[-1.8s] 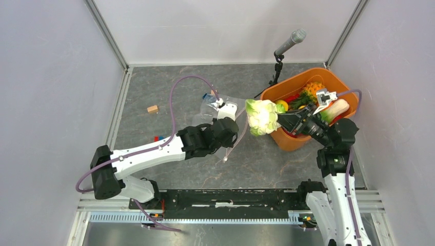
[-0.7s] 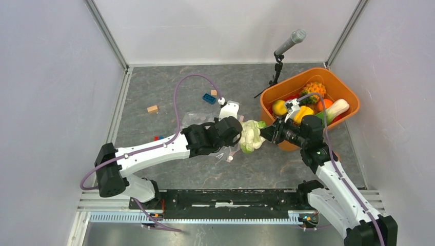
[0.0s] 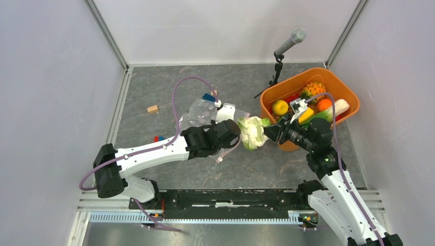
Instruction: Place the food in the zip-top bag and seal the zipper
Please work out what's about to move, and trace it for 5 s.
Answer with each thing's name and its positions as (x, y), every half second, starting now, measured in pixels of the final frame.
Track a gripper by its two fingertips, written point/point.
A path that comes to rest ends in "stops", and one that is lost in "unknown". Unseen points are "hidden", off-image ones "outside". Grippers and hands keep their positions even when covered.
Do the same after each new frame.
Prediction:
toy cauliflower: (253, 133) (251, 133) (261, 131) (255, 139) (255, 138) (253, 138) (251, 138) (249, 138) (248, 137) (239, 133) (235, 140)
clear zip-top bag: (211, 125) (211, 124) (212, 124) (211, 126) (213, 122) (213, 123) (214, 124) (214, 125) (212, 132) (208, 142) (220, 138)
robot's left gripper: (226, 135)/(226, 135) (226, 135)/(226, 135) (224, 135)/(224, 135) (225, 134)/(225, 134) (224, 133)/(224, 133) (225, 134)/(225, 134) (230, 138)/(230, 138) (233, 141)/(233, 141) (234, 145)/(234, 145) (231, 143)/(231, 143) (230, 134)/(230, 134)
robot's right gripper: (261, 129)/(262, 128) (260, 129)/(261, 128) (269, 128)/(271, 127) (263, 135)/(265, 134) (262, 134)/(263, 133) (255, 139)/(256, 138) (252, 138)/(253, 138) (255, 133)/(256, 134) (254, 133)/(255, 133) (243, 127)/(245, 126) (239, 136)/(242, 135)

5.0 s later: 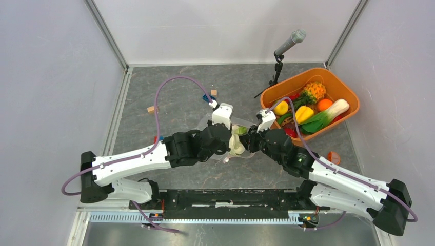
toy cauliflower: (235, 141) (214, 136) (204, 135) (207, 138) (207, 139) stops
clear zip-top bag: (222, 138) (210, 134) (207, 132) (214, 134) (215, 135) (216, 137) stops
toy pineapple: (311, 93) (311, 93) (311, 93) (311, 93) hidden hidden hidden (311, 85) (306, 87) (301, 96) (289, 110)
robot's left gripper: (230, 134)/(230, 134) (219, 125)/(219, 125) (206, 103)/(206, 103) (206, 120)/(206, 120) (214, 123)/(214, 123) (217, 127)/(217, 127) stops
robot's right gripper: (239, 136)/(241, 135) (225, 122)/(238, 114) (238, 123)/(251, 113) (277, 103)/(300, 103) (299, 100)/(318, 105) (301, 99)/(317, 108) (302, 96)/(312, 104) (306, 95)/(309, 97) (305, 97)/(307, 98) (304, 107)/(306, 108) (294, 118)/(296, 118)

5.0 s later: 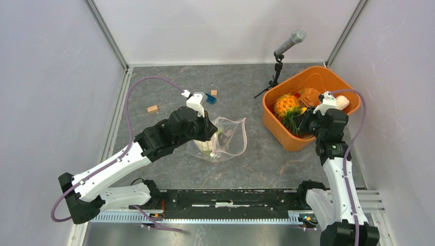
toy pineapple: (289, 110) (290, 110) (288, 109) (290, 102) (276, 105) (264, 114) (255, 121) (247, 128) (235, 136) (230, 130) (227, 129)
robot's left gripper: (216, 129)/(216, 129) (218, 129)/(218, 129) (218, 129)/(218, 129) (218, 129)/(218, 129) (218, 129)/(218, 129) (220, 124)/(220, 124) (222, 122)/(222, 122) (223, 123)/(223, 123) (220, 124)/(220, 124) (222, 127)/(222, 127) (227, 132)/(227, 132)
robot's right gripper: (294, 118)/(296, 118) (290, 119)/(297, 120) (292, 120)/(294, 120) (297, 112)/(298, 112) (282, 117)/(283, 116) (275, 128)/(276, 127) (269, 132)/(270, 131) (260, 139)/(260, 137) (248, 146)/(249, 144) (242, 134)/(243, 132) (242, 133)/(244, 130)

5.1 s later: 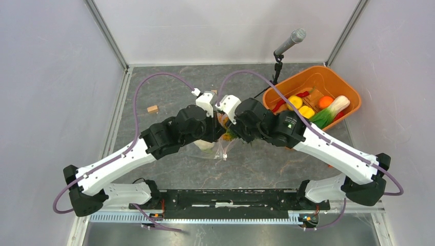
toy cauliflower: (204, 140) (203, 141) (207, 142) (215, 144) (213, 151) (216, 148) (195, 150) (180, 152) stops
clear zip-top bag: (213, 139) (217, 138) (219, 136) (219, 132) (214, 138) (216, 134) (208, 139) (202, 143) (203, 144) (201, 145) (199, 146)
toy pineapple: (226, 129) (222, 135) (220, 138) (219, 137) (214, 142) (218, 140) (209, 143) (203, 146) (204, 148) stops
robot's left gripper: (225, 130)/(225, 130) (221, 128)/(221, 128) (221, 128)/(221, 128) (195, 112)/(195, 112) (196, 125)/(196, 125) (195, 122)/(195, 122) (176, 113)/(176, 113) (204, 135)/(204, 135) (209, 133)/(209, 133) stops
robot's right gripper: (237, 133)/(242, 126) (250, 130)/(267, 117) (244, 142)/(250, 139) (231, 115)/(231, 115) (216, 122)/(216, 122) (210, 115)/(210, 115) (213, 116)/(213, 116) (233, 130)/(235, 128) (224, 129)/(228, 125) (210, 142)/(217, 132) (214, 138)/(224, 128)

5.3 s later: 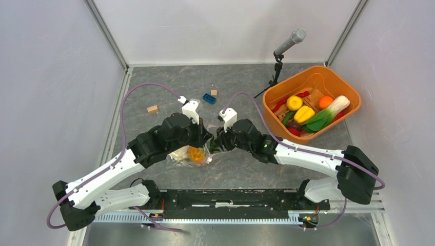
toy cauliflower: (179, 153) (181, 152) (182, 154) (177, 156) (172, 158) (172, 159) (173, 159) (180, 157) stops
toy pineapple: (203, 150) (205, 147) (204, 136) (201, 142) (197, 147) (197, 148) (198, 148) (205, 148) stops
robot's right gripper: (216, 140)/(221, 136) (216, 135)/(216, 135) (223, 127)/(223, 127) (213, 134)/(213, 133) (206, 154)/(214, 141) (226, 135)/(237, 128) (228, 144)/(228, 144) (229, 134)/(235, 129) (262, 105)/(282, 101) (289, 108)/(308, 110) (289, 100)/(306, 103)

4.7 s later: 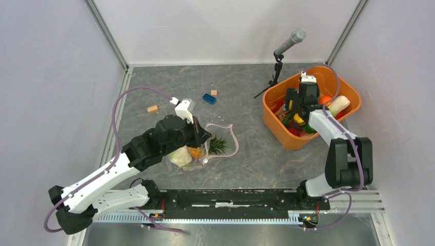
toy cauliflower: (180, 157) (180, 157) (180, 157) (180, 157) (180, 157) (179, 156) (179, 156) (190, 159) (198, 161) stops
clear zip-top bag: (203, 147) (203, 147) (203, 147) (203, 147) (201, 147) (197, 148) (194, 149) (199, 149) (203, 147) (205, 144) (206, 144)
toy pineapple: (204, 148) (204, 148) (204, 148) (204, 148) (203, 148) (201, 149) (199, 149) (205, 149) (210, 148) (213, 143) (213, 143)
yellow toy lemon: (294, 103) (294, 102) (293, 101) (273, 110) (253, 120) (231, 131) (210, 142) (205, 143) (199, 144) (188, 149) (188, 149)
robot's left gripper: (210, 134)/(210, 134) (210, 134)/(210, 134) (210, 134)/(210, 134) (210, 134)/(210, 134) (210, 134)/(210, 134) (211, 136)/(211, 136) (206, 136)/(206, 136) (197, 133)/(197, 133) (190, 128)/(190, 128) (193, 127)/(193, 127) (195, 127)/(195, 127)
robot's right gripper: (289, 105)/(307, 108) (288, 102)/(301, 103) (291, 101)/(302, 102) (280, 106)/(289, 106) (244, 136)/(248, 128) (223, 148)/(227, 139) (209, 148)/(215, 138) (199, 151)/(206, 134) (207, 145)/(209, 137) (226, 129)/(238, 115) (268, 107)/(285, 104)

